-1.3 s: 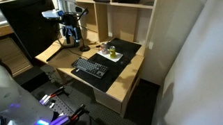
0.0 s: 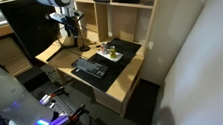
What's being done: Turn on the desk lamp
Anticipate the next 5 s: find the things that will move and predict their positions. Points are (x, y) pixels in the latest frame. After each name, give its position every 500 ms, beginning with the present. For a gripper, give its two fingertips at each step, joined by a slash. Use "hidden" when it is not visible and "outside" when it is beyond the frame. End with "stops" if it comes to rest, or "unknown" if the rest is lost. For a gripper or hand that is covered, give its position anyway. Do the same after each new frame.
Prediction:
black robot gripper: (69, 36)/(76, 37) (79, 39)/(82, 40) (86, 41)/(87, 42) (88, 41)/(89, 42) (90, 41)/(91, 41) (92, 43)/(94, 43) (94, 45)/(96, 45) (95, 46)/(97, 47) (96, 46)/(97, 46) stops

